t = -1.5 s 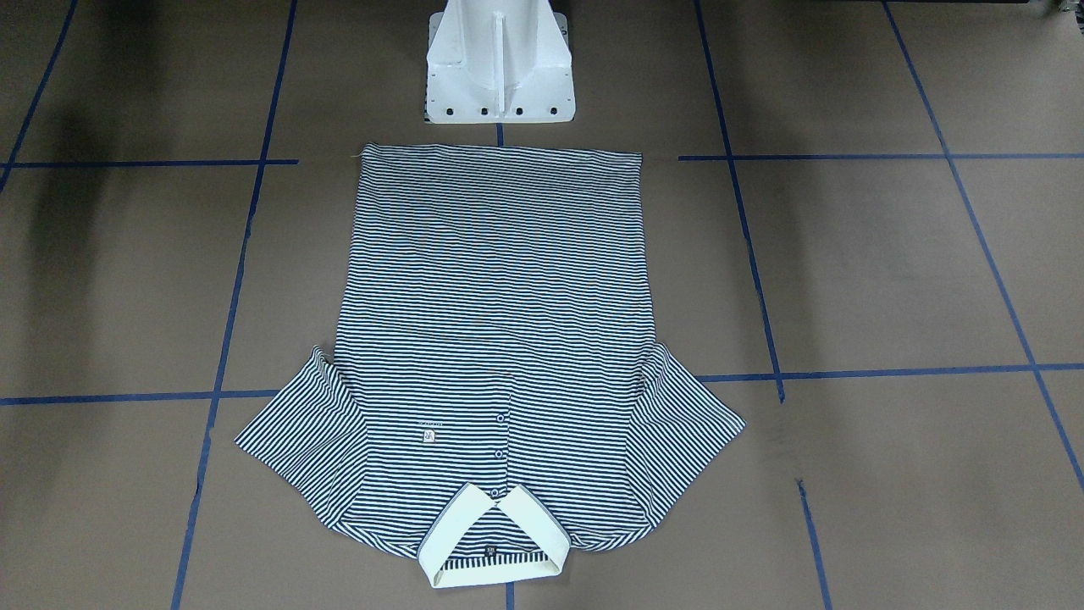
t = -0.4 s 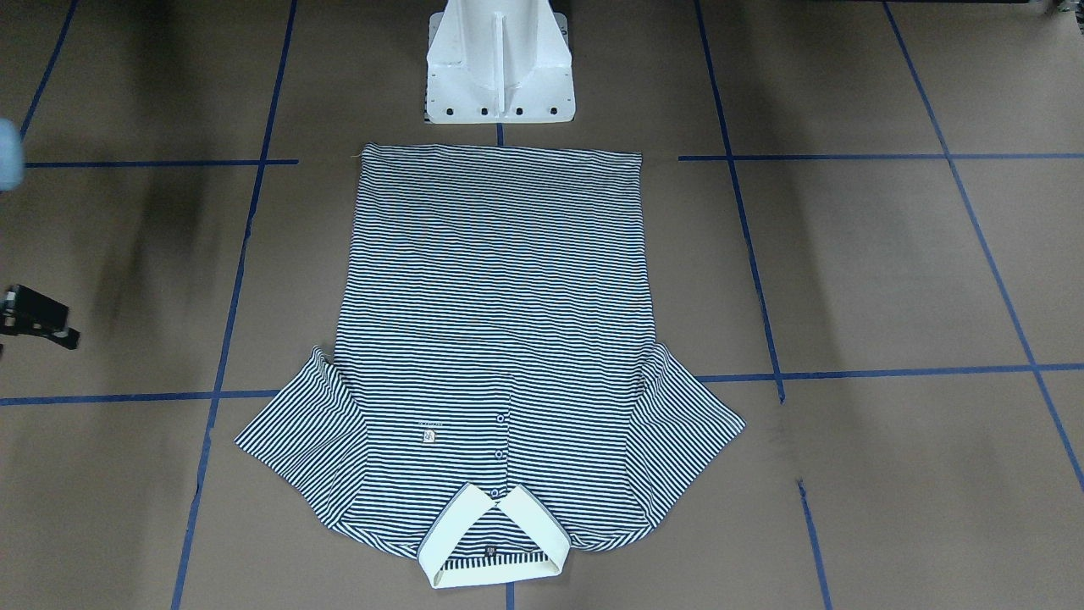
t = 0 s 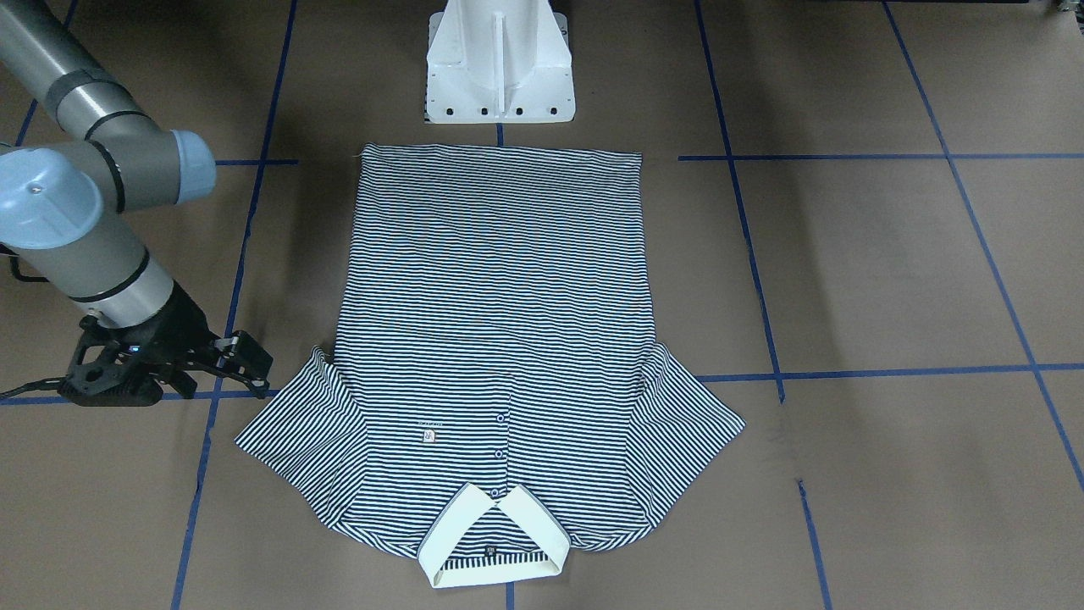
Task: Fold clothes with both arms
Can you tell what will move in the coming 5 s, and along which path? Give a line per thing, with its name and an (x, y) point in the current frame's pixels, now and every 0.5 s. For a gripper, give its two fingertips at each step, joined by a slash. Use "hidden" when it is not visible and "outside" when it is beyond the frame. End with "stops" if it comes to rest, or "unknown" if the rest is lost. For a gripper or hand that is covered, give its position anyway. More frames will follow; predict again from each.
robot's left gripper: outside outside outside outside outside outside outside (946, 348)/(888, 338) (772, 398)/(719, 393) (752, 419)/(707, 418) (745, 427)/(710, 426)
robot's right gripper: (255, 393)/(187, 394) (274, 437)/(220, 427) (260, 442)/(216, 432) (254, 450)/(225, 442) (268, 445)/(268, 445) (395, 429)/(395, 429) (425, 456)/(421, 455) (429, 462)/(379, 453) (326, 403)/(264, 401) (310, 389)/(248, 389) (307, 389)/(245, 389)

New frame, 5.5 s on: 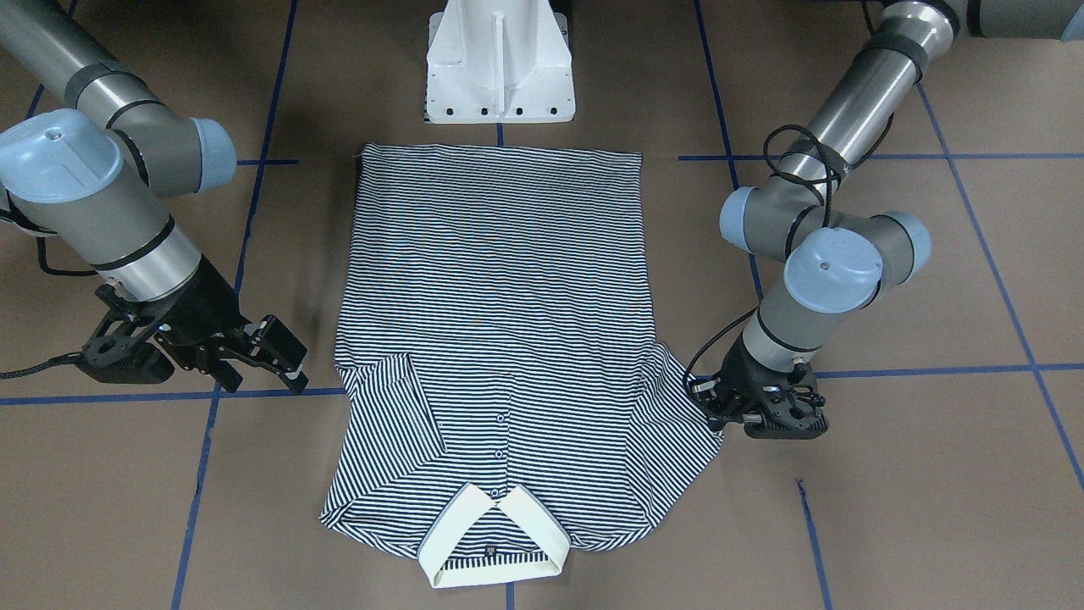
robot's left gripper: (711, 428)/(710, 428) (621, 420)/(621, 420) (587, 442)/(585, 442) (561, 352)/(516, 350) (595, 261)/(546, 251) (606, 248)/(557, 237) (612, 248)/(563, 238) (613, 249)/(563, 238) (613, 247)/(563, 237) (603, 220)/(555, 214) (627, 169)/(584, 172)
robot's right gripper: (302, 392)/(240, 390) (298, 393)/(237, 391) (293, 392)/(231, 391) (329, 336)/(274, 333) (370, 204)/(323, 198) (382, 149)/(344, 140) (393, 153)/(362, 145) (389, 161)/(363, 153) (383, 161)/(367, 157) (380, 155)/(379, 154) (379, 151)/(378, 151)

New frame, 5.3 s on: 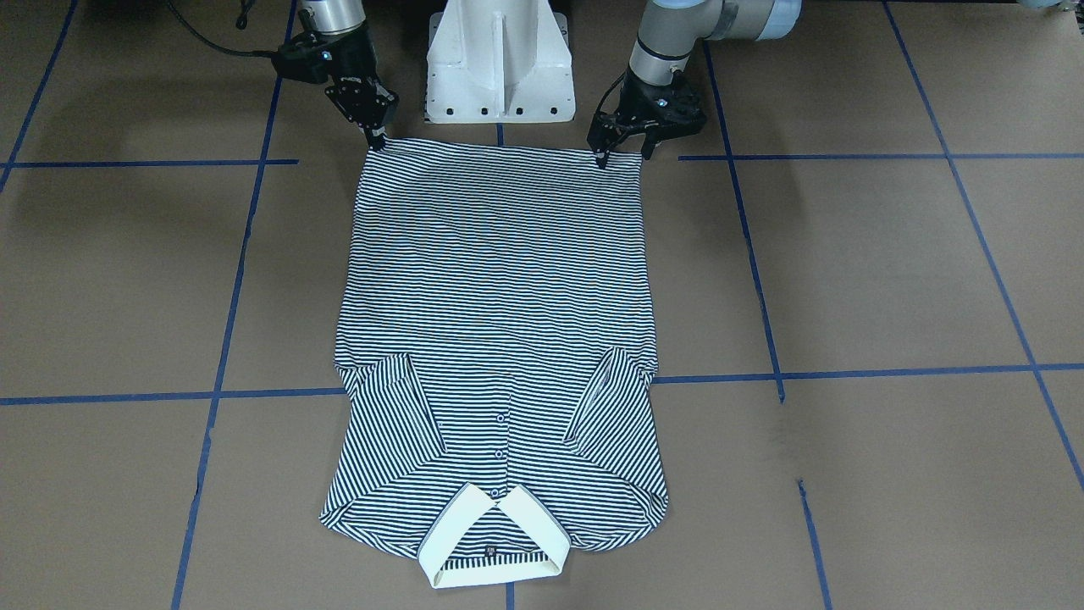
striped polo shirt: (496, 354) (496, 354) (496, 354) (496, 354) (496, 353) (497, 345) (499, 332) (502, 348) (507, 383) (508, 394) (508, 397)
robot's left gripper: (642, 160)/(600, 168) (643, 150)/(605, 159) (644, 151)/(614, 158) (641, 154)/(616, 160) (627, 154)/(624, 155) (613, 109)/(613, 109) (608, 87)/(607, 87) (607, 205)/(606, 205) (645, 340)/(645, 340) (686, 424)/(685, 424) (680, 443)/(678, 444)
robot's right gripper: (379, 152)/(378, 151) (380, 152)/(379, 151) (379, 152)/(378, 152) (378, 153)/(377, 152) (378, 154)/(377, 153) (358, 136)/(357, 135) (337, 119)/(336, 119) (382, 231)/(381, 231) (348, 367)/(347, 366) (343, 452)/(341, 451) (346, 472)/(342, 471)

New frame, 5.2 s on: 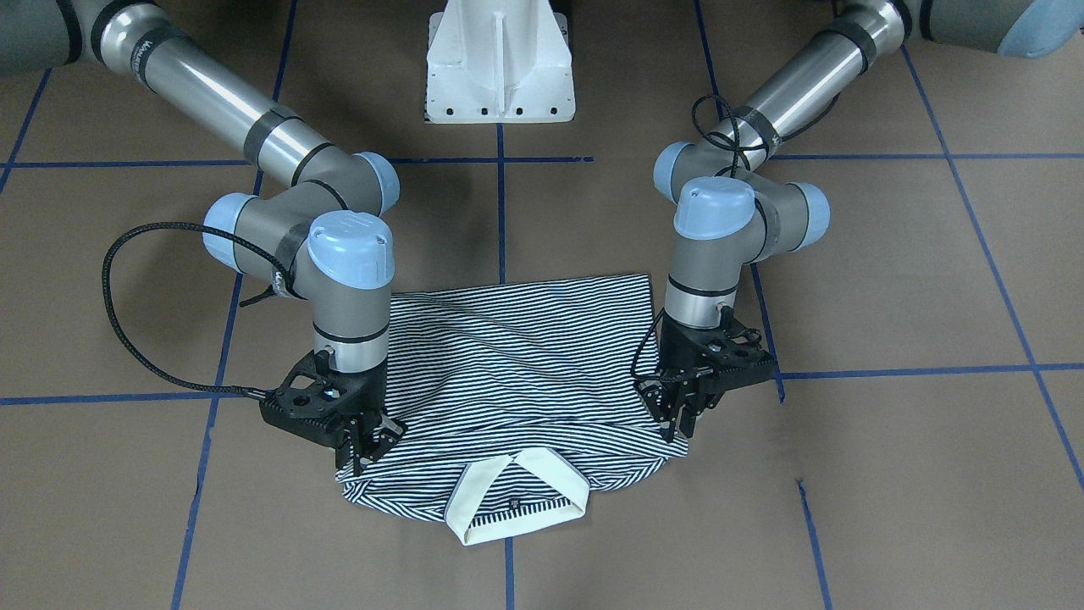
striped polo shirt: (508, 398) (508, 398) (508, 398) (508, 398) (508, 398) (497, 378) (452, 299) (417, 236) stops
robot's left gripper: (681, 438)/(670, 441) (686, 391)/(667, 395) (680, 377)/(662, 381) (682, 377)/(664, 381) (682, 377)/(664, 381) (682, 376)/(664, 380) (679, 375)/(661, 379) (668, 369)/(650, 372) (622, 304)/(604, 307) (602, 213)/(578, 219) (592, 212)/(569, 219)
robot's right gripper: (355, 474)/(347, 471) (372, 416)/(344, 406) (377, 326)/(352, 317) (367, 307)/(342, 298) (358, 304)/(344, 299) (353, 297)/(353, 297) (346, 191)/(346, 191) (360, 70)/(355, 70) (369, 98)/(339, 97) (365, 178)/(318, 174) (366, 212)/(317, 207)

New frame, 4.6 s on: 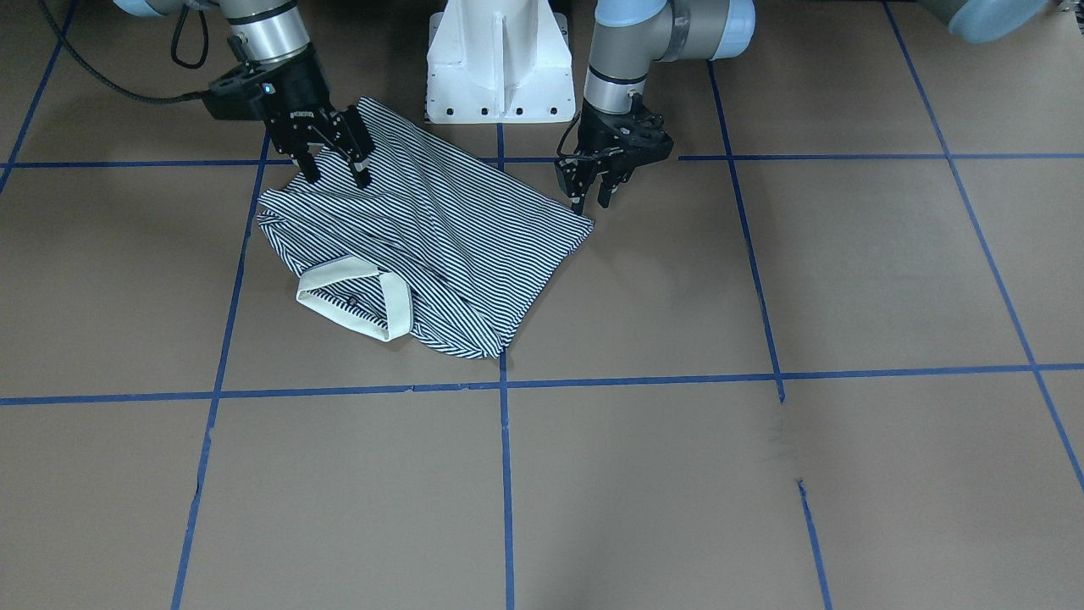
striped polo shirt: (418, 237) (420, 238) (422, 239) (477, 280) (536, 324) (571, 353) (584, 368) stops
robot's left gripper: (601, 209)/(576, 215) (590, 213)/(567, 220) (586, 232)/(586, 232) (632, 284)/(632, 284) (676, 406)/(676, 406) (715, 503)/(712, 504) (736, 428)/(714, 434) (729, 402)/(707, 407) stops
robot's right gripper: (365, 189)/(318, 184) (365, 213)/(317, 208) (365, 216)/(316, 211) (370, 215)/(321, 211) (378, 214)/(328, 210) (380, 213)/(331, 210) (470, 234)/(419, 229) (517, 234)/(472, 223) (518, 234)/(482, 221) (518, 232)/(490, 222) (518, 229)/(504, 223)

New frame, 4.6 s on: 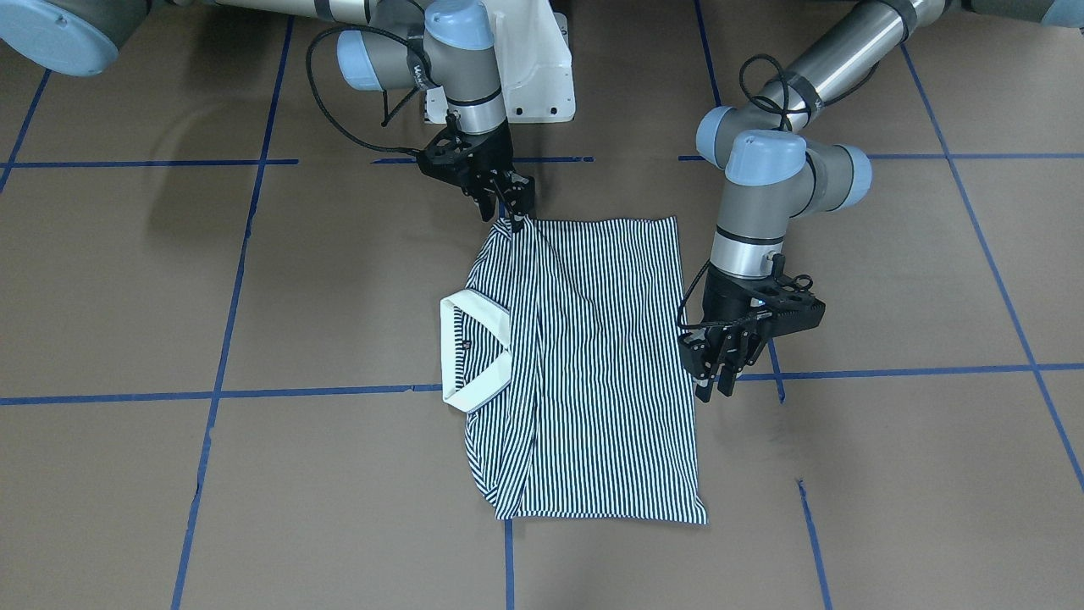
striped polo shirt: (584, 368) (584, 367) (584, 366) (574, 357) (569, 352) (568, 351) (568, 349) (566, 347) (562, 343) (557, 333) (551, 323)
robot's left gripper: (723, 396)/(702, 402) (724, 397)/(704, 402) (720, 394)/(700, 400) (651, 298)/(634, 304) (636, 208)/(618, 215) (641, 190)/(621, 200) (639, 190)/(622, 199) (628, 191)/(627, 191) (621, 171)/(621, 171) (626, 178)/(618, 183) (618, 178)/(601, 187)
robot's right gripper: (519, 232)/(491, 221) (515, 226)/(509, 224) (514, 221)/(514, 221) (487, 209)/(487, 209) (482, 202)/(482, 202) (481, 202)/(480, 201) (480, 201)/(480, 201) (478, 202)/(478, 202) (469, 190)/(469, 190) (460, 173)/(460, 173) (461, 173)/(460, 173)

